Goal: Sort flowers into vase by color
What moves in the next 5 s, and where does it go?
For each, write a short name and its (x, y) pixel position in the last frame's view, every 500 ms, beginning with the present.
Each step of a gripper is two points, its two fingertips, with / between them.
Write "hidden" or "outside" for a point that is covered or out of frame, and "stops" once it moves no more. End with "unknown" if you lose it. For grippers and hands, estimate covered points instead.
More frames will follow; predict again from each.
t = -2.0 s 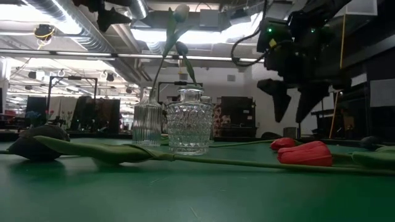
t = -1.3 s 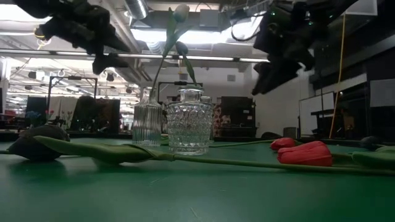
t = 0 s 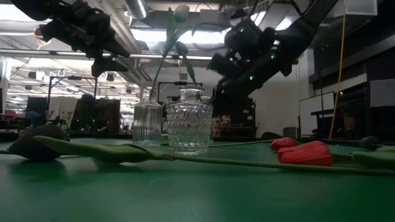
white tulip with leafy stem: (199, 143) (199, 143) (199, 143) (199, 143) (198, 109) (194, 67) hidden hidden hidden hidden hidden
robot's left gripper: (127, 69)/(129, 56) (127, 70)/(129, 57) (127, 70)/(129, 57) (127, 70)/(129, 57) (127, 70)/(129, 57) (128, 69)/(130, 56) (129, 67)/(132, 54) (135, 56)/(136, 42) (140, 43)/(140, 28) stops
robot's right gripper: (199, 115)/(199, 113) (201, 137)/(202, 133) (210, 144)/(210, 142) (211, 145)/(211, 145) (206, 120)/(206, 120) (197, 70)/(197, 70) (204, 5)/(204, 5) outside outside outside outside

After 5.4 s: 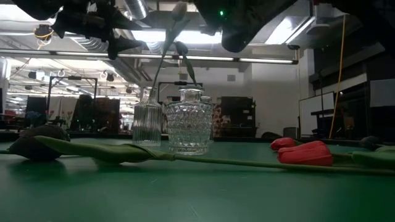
white tulip with leafy stem: (162, 62) (162, 63) (162, 64) (161, 65) (161, 66) (158, 66) (157, 67) (153, 68) (153, 68) stops
white tulip with leafy stem: (158, 1) (159, 6) (159, 11) (156, 10) (152, 9) (145, 10) (141, 10) (134, 9) (134, 6) (132, 25) (130, 31)
robot's left gripper: (142, 44)/(142, 29) (142, 44)/(142, 29) (142, 44)/(142, 30) (142, 44)/(142, 31) (142, 45)/(142, 31) (141, 47)/(142, 34) (141, 47)/(142, 34) (141, 49)/(141, 36) (139, 53)/(141, 41) stops
robot's right gripper: outside outside outside outside (156, 8)/(156, 8) (145, 0)/(145, 0) (144, 7)/(144, 7) (141, 0)/(141, 0) (136, 1)/(136, 1) (135, 19)/(135, 19) (132, 24)/(132, 25)

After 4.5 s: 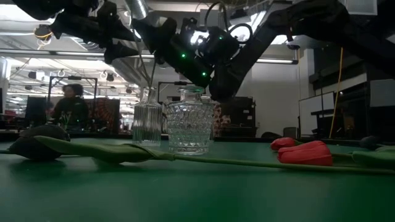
white tulip with leafy stem: (132, 25) (130, 31) (135, 48) (137, 55) stops
robot's left gripper: (139, 53)/(141, 41) (139, 53)/(141, 41) (139, 53)/(141, 41) (139, 53)/(141, 40) (139, 53)/(141, 40) (139, 47)/(141, 34) outside outside (91, 49)/(103, 43) (60, 96)/(83, 94) (47, 120)/(73, 119)
robot's right gripper: (135, 19)/(135, 19) (132, 24)/(132, 25) (133, 25)/(133, 30) (141, 17)/(136, 25) (159, 11)/(151, 19) outside/(167, 0) outside outside outside outside outside

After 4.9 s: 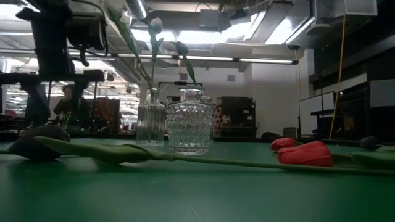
white tulip with leafy stem: hidden hidden hidden (77, 134) (82, 91) (88, 38) (91, 6) hidden hidden hidden hidden
robot's left gripper: (50, 116)/(75, 114) (40, 131)/(67, 132) (45, 143)/(65, 145) (67, 141)/(68, 141) (87, 113)/(88, 113) (107, 45)/(107, 45) outside outside outside outside outside

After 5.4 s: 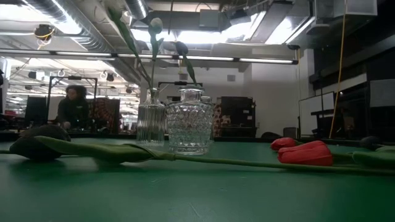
white tulip with leafy stem: hidden hidden hidden (215, 2) (197, 1) (191, 8) (184, 15) (177, 22) (177, 31) (175, 37) (172, 46)
robot's right gripper: outside outside outside outside outside outside (174, 3)/(174, 4) (172, 15)/(173, 16) (173, 25)/(174, 26) (170, 32)/(170, 32) (161, 34)/(161, 37)

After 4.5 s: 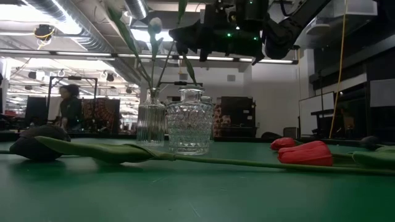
white tulip with leafy stem: (175, 37) (172, 46) (168, 53) (167, 60) stops
robot's left gripper: outside outside outside outside outside (118, 7)/outside (81, 7)/outside (52, 7)/outside outside outside outside
robot's right gripper: (170, 32)/(170, 32) (161, 34)/(161, 37) (155, 39)/(156, 48) (170, 51)/(166, 62) (223, 64)/(216, 72) (273, 75)/(257, 78) (276, 75)/(260, 79) (298, 64)/(277, 73) (234, 3)/(216, 21) (149, 81)/(155, 87) (157, 125)/(168, 122)

